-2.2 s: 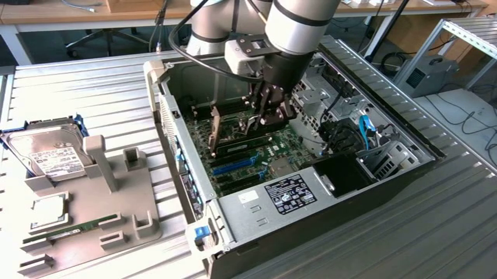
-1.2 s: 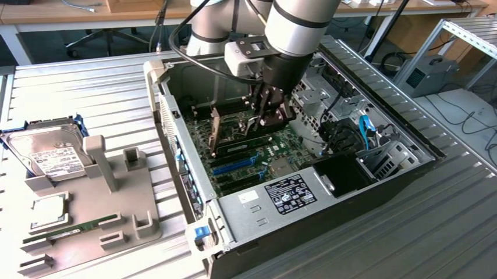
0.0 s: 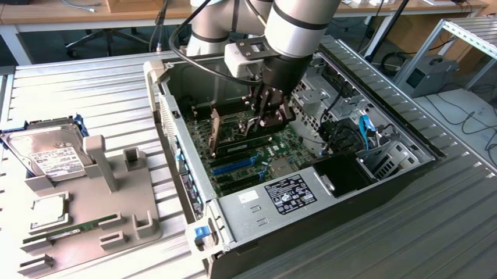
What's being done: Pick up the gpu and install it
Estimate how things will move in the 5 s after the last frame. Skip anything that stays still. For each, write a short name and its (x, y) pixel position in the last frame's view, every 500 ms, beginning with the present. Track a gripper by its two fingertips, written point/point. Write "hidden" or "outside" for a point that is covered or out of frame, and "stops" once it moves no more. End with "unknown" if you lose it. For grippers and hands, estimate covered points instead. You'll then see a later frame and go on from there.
graphics card: (250, 132) (250, 132) (249, 133) (249, 133) (249, 134) (249, 134) (249, 135) (248, 136) (248, 136) (247, 139) (242, 142)
gripper: (256, 121)/(260, 128) (256, 122)/(260, 129) (256, 122)/(259, 129) (256, 123)/(259, 129) (256, 123)/(259, 130) (256, 124)/(259, 130) (255, 125)/(259, 131) (255, 125)/(259, 132) (255, 125)/(259, 132) (255, 128)/(258, 134) (248, 132)/(251, 138)

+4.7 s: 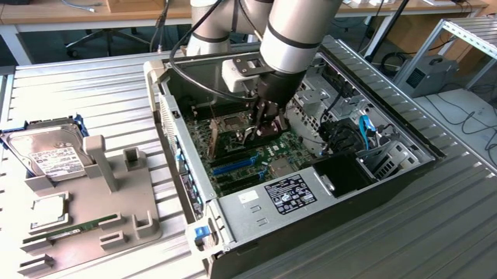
graphics card: (246, 140) (238, 144) (234, 146) (233, 146) stops
gripper: (254, 129)/(258, 136) (244, 133)/(248, 140) (241, 135)/(244, 142) (240, 136)/(243, 142) (239, 136)/(243, 143) (240, 137)/(243, 144) (240, 138)/(244, 145) stops

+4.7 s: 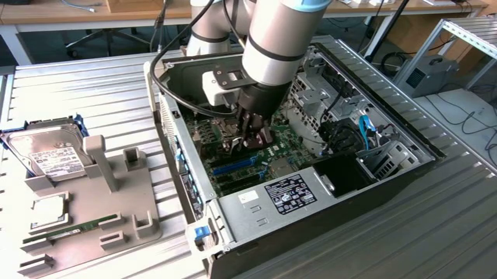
gripper: (241, 140)/(244, 147) (241, 141)/(244, 148) (241, 142)/(244, 148) (241, 143)/(244, 150) (241, 145)/(244, 152) (241, 147)/(245, 154) (241, 148)/(245, 154) (240, 149)/(243, 156) stops

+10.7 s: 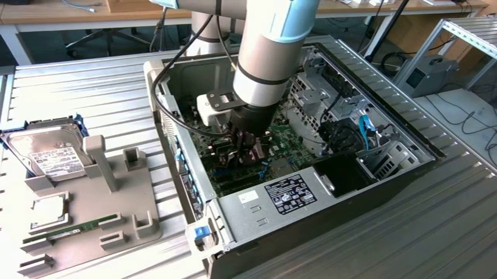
gripper: (237, 155)/(241, 163) (236, 153)/(242, 165) (237, 150)/(243, 162) (238, 143)/(244, 155) (240, 141)/(246, 151) (247, 143)/(248, 146) (251, 143)/(251, 143) (251, 143)/(251, 143) (251, 143)/(251, 143) (243, 146)/(243, 146) (239, 147)/(239, 148)

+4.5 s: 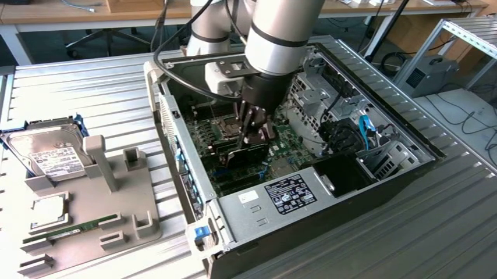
gripper: (243, 146)/(243, 146) (239, 147)/(239, 148) (233, 147)/(234, 147) (228, 149)/(228, 150) (226, 152)/(226, 153) (226, 153)/(226, 154) (227, 152)/(227, 152) (233, 147)/(233, 147) (238, 145)/(238, 145) (247, 142)/(247, 143) (251, 141)/(251, 141)

